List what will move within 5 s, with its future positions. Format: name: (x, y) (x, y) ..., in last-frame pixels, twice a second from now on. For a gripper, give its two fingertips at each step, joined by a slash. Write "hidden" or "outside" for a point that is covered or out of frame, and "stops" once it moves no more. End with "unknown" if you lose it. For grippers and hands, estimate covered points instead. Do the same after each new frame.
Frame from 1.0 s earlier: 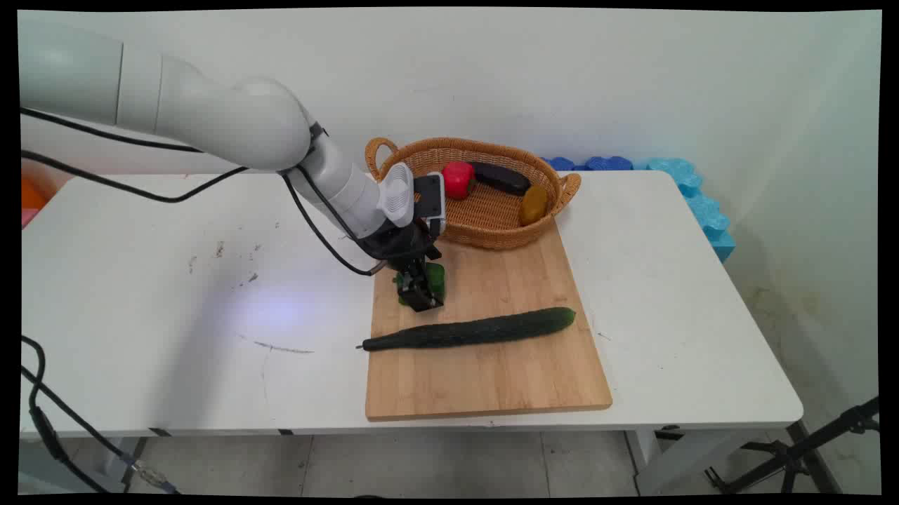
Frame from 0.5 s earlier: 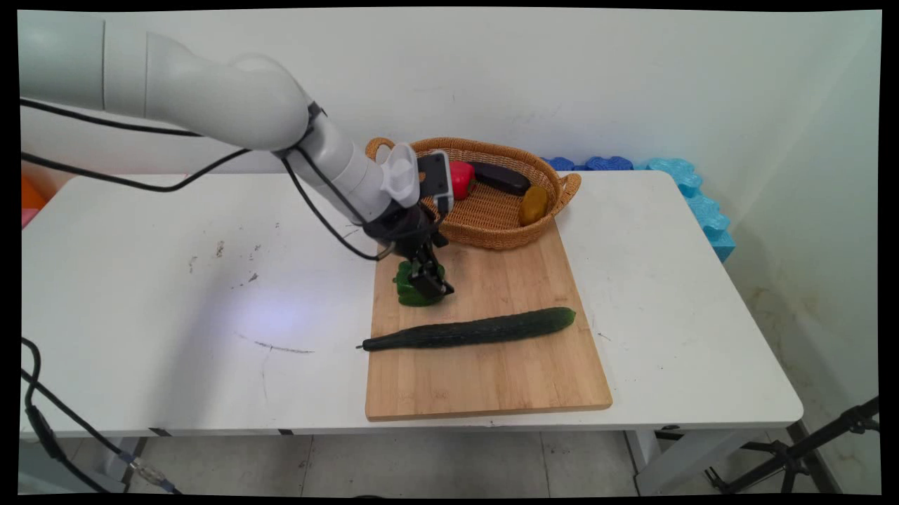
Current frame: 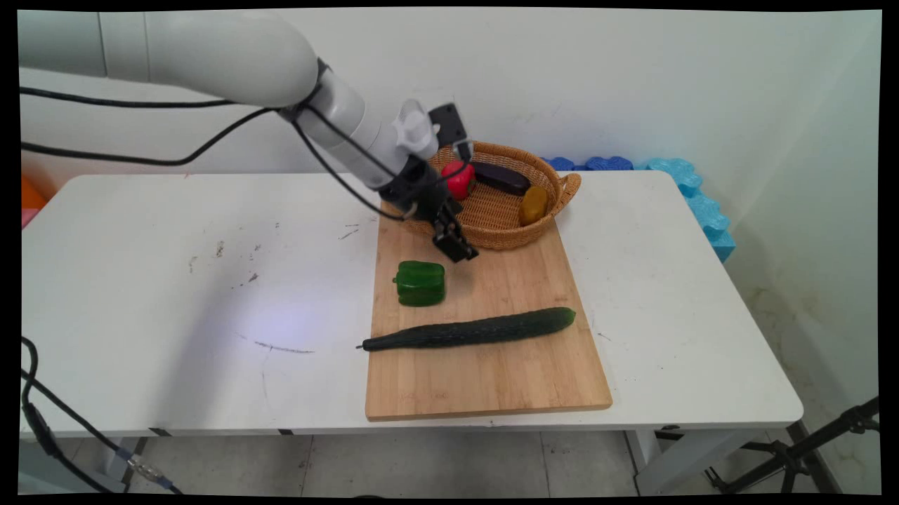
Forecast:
brown potato: (534, 206) (534, 206) (534, 206) (534, 206) (533, 206) (530, 205) (529, 201) (529, 186) (531, 171) (529, 184) (519, 222)
black robot gripper: (466, 260)/(459, 224) (489, 227)/(480, 195) (511, 208)/(501, 181) (529, 210)/(517, 183) (539, 214)/(527, 190) (539, 210)/(529, 194) (538, 205)/(529, 191) (538, 191)/(528, 177) (537, 179)/(527, 165) (528, 195)/(520, 178) (515, 235)/(510, 215)

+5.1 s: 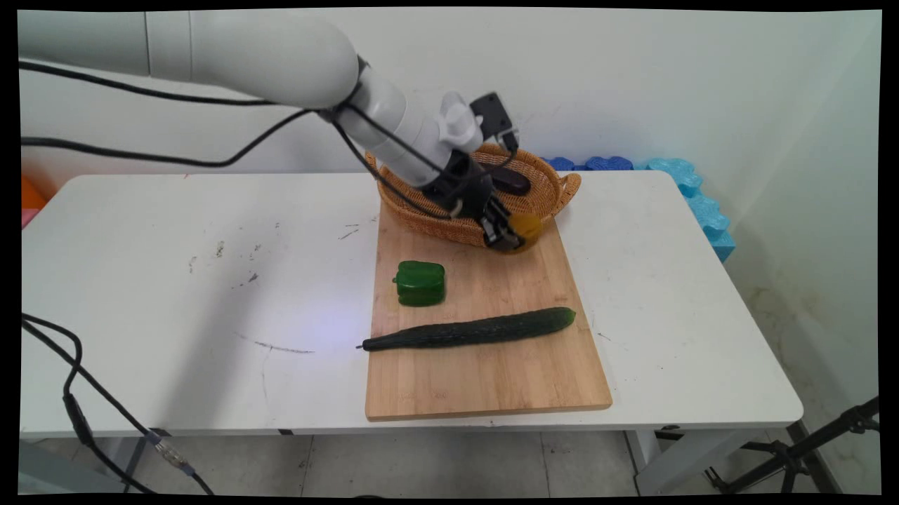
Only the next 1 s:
brown potato: (515, 234) (509, 258) (506, 273)
black robot gripper: (511, 247)/(507, 226) (504, 272)/(501, 249) (501, 287)/(498, 265)

